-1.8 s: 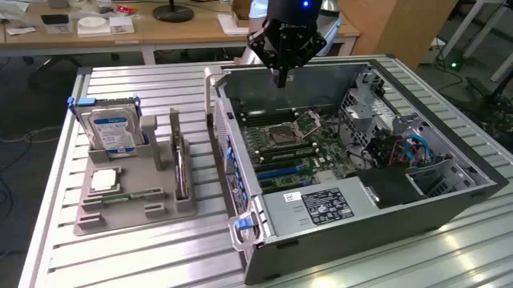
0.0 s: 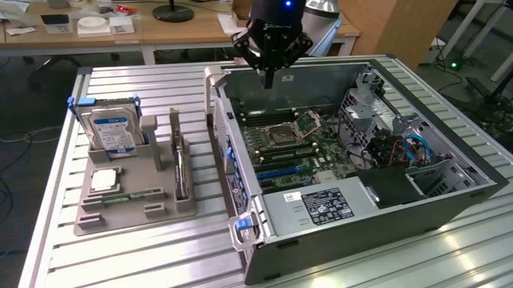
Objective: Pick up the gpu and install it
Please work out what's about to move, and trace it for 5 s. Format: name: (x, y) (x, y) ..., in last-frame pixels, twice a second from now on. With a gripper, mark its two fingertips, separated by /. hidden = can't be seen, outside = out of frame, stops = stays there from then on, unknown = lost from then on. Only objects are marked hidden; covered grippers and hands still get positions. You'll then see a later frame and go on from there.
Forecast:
gripper: (266, 87)/(266, 87) (259, 87)/(259, 87) (253, 88)/(252, 88) (245, 89)/(245, 89) (239, 89)/(239, 89) (233, 90)/(232, 90) (226, 90)/(226, 90) (219, 91)/(219, 91) (212, 92)/(211, 92) (204, 93)/(204, 93) (196, 93)/(196, 93)

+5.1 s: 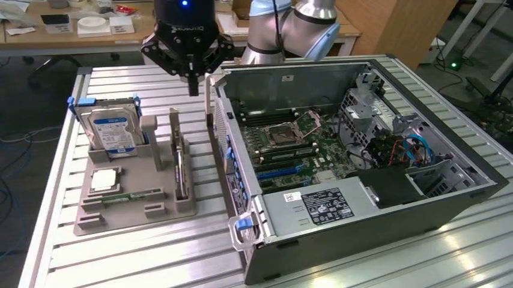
gripper: (195, 94)/(194, 94) (186, 95)/(185, 95) (178, 96)/(177, 96) (170, 96)/(169, 96) (163, 97)/(162, 97) (162, 97)/(161, 97) (162, 97)/(161, 97) (162, 97)/(161, 97) (170, 97)/(153, 98) (175, 95)/(147, 97) (178, 95)/(142, 97)

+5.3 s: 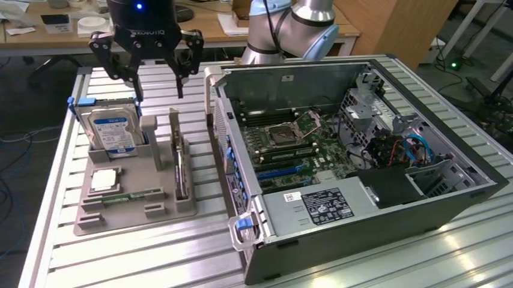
gripper: (178, 96)/(142, 98) (180, 99)/(144, 101) (181, 102)/(145, 105) (181, 106)/(146, 109) (181, 110)/(147, 112) (182, 112)/(148, 115) (184, 114)/(150, 117) (184, 117)/(151, 120) (185, 121)/(152, 124) (186, 127)/(153, 130) (186, 131)/(154, 135)

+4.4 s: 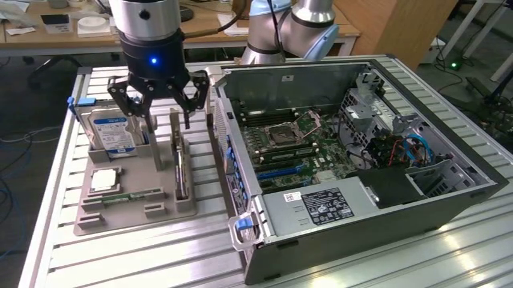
gripper: (186, 126)/(152, 130) (186, 130)/(153, 134) (187, 136)/(155, 139) (187, 139)/(155, 143) (188, 143)/(156, 146) (188, 145)/(157, 149) (189, 148)/(158, 152) (189, 151)/(159, 154) (190, 153)/(159, 156) (190, 155)/(160, 159) (191, 158)/(161, 161)

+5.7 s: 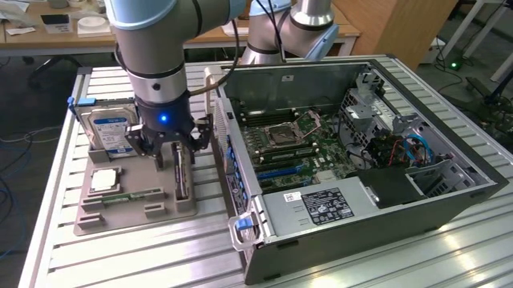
gripper: (191, 162)/(162, 165) (191, 160)/(162, 163) (191, 163)/(163, 166) (191, 165)/(164, 168) (192, 168)/(164, 171) (192, 168)/(164, 171) (192, 168)/(164, 171) (190, 170)/(166, 173) (190, 172)/(166, 175) stops

